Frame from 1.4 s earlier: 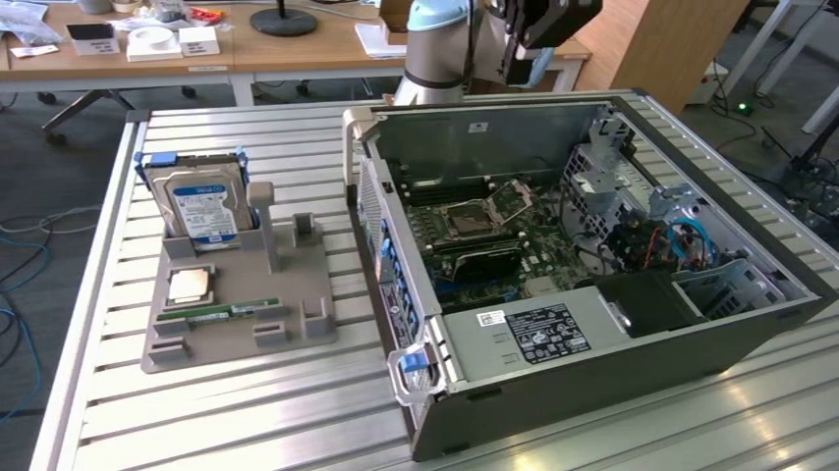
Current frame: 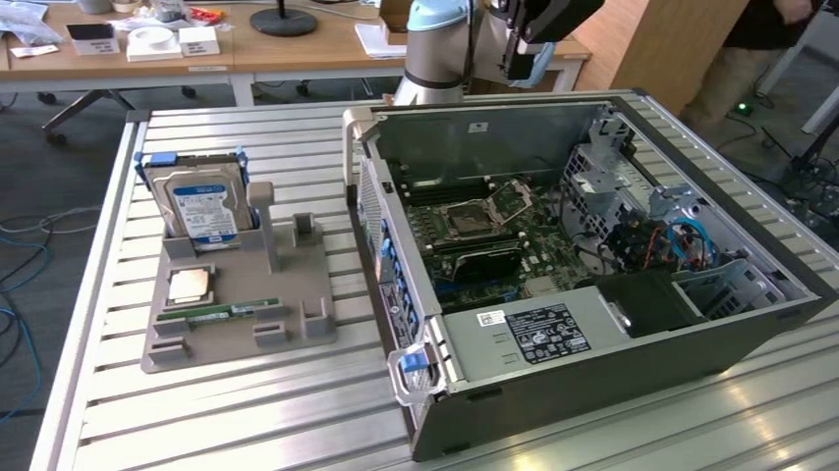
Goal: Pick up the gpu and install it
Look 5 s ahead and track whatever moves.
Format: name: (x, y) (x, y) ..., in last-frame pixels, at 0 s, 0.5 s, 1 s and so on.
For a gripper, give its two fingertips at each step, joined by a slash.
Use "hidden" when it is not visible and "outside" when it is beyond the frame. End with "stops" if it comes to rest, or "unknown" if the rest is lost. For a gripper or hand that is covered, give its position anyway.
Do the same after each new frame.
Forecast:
gripper: (512, 74)/(512, 74) (512, 74)/(512, 74) (512, 74)/(512, 74) (512, 74)/(512, 74) (510, 82)/(510, 82) (507, 91)/(507, 91) (505, 100)/(505, 100) (502, 109)/(503, 109) (500, 117)/(500, 117) (498, 125)/(498, 125) (495, 133)/(496, 133)

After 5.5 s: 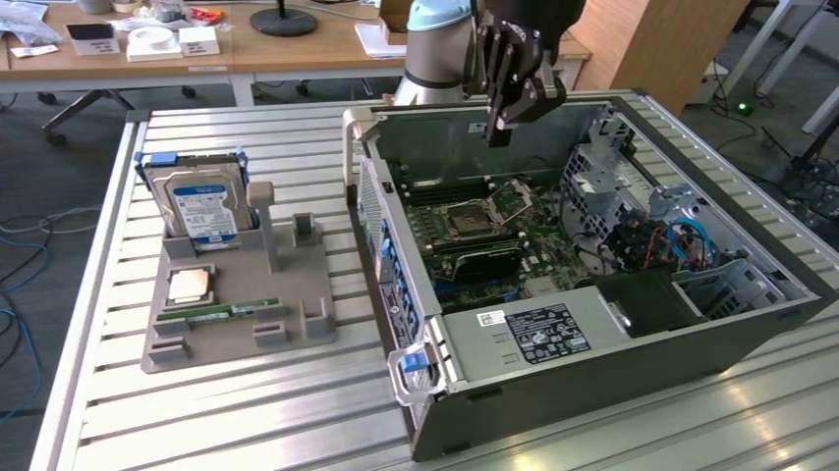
gripper: (493, 141)/(493, 141) (491, 148)/(491, 148) (490, 154)/(490, 154) (492, 154)/(492, 154) (514, 153)/(514, 154) (513, 154)/(514, 154) (513, 154)/(514, 154) (513, 154)/(514, 154) (513, 155)/(513, 155) (511, 161)/(511, 161) (509, 168)/(509, 168)

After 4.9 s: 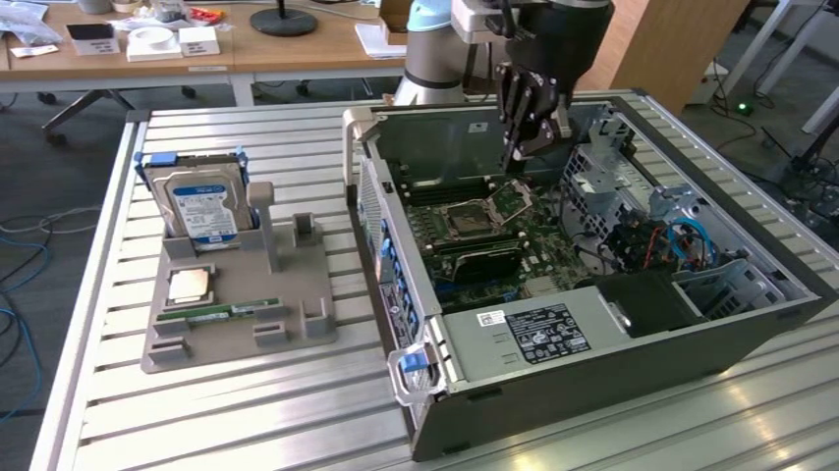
gripper: (509, 166)/(509, 167) (508, 171)/(508, 171) (508, 171)/(508, 171) (506, 175)/(507, 176) (505, 179)/(505, 180) (505, 179)/(505, 180) (504, 184)/(504, 185) (502, 188)/(503, 188) (503, 189)/(503, 189) (502, 194)/(502, 194) (501, 196)/(501, 197)

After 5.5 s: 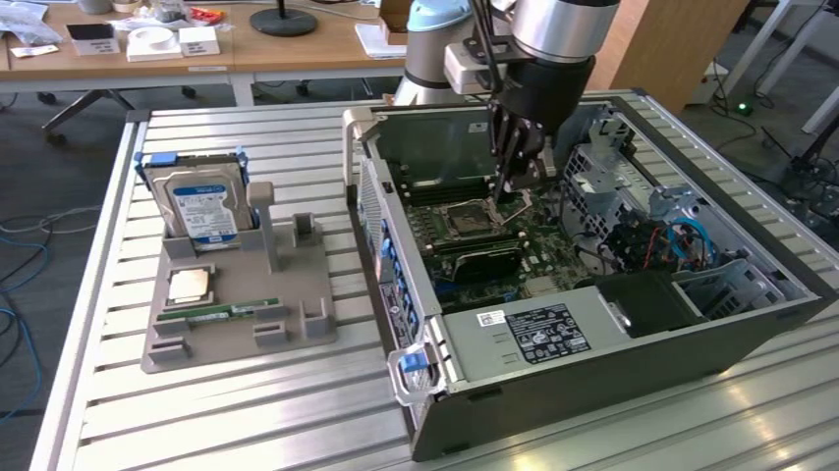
gripper: (501, 196)/(501, 197) (501, 196)/(501, 197) (499, 197)/(499, 197) (496, 198)/(496, 199) (495, 201)/(495, 202) (494, 202)/(495, 202) (491, 203)/(491, 203) (490, 205)/(491, 205) (489, 210)/(489, 211) (487, 216)/(487, 216) (486, 220)/(486, 220)

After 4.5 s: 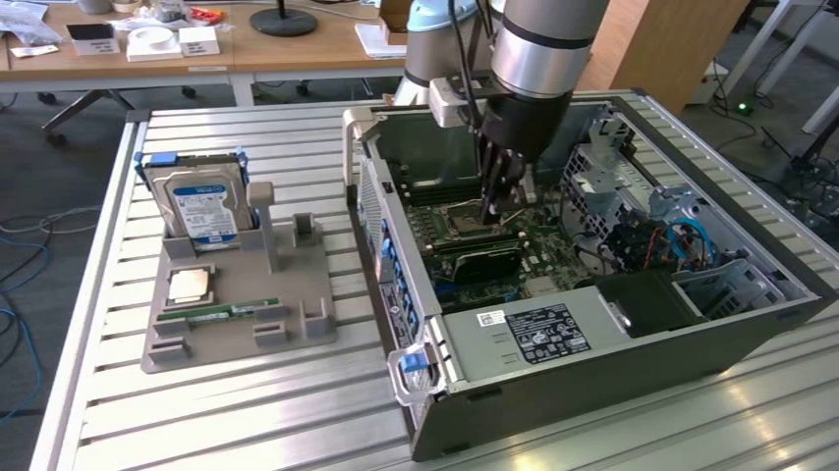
gripper: (487, 216)/(487, 216) (486, 220)/(486, 220) (486, 220)/(486, 220) (486, 221)/(486, 221) (485, 221)/(486, 222) (484, 227)/(484, 227) (482, 231)/(483, 231) (482, 231)/(482, 232) (480, 233)/(480, 233) stops

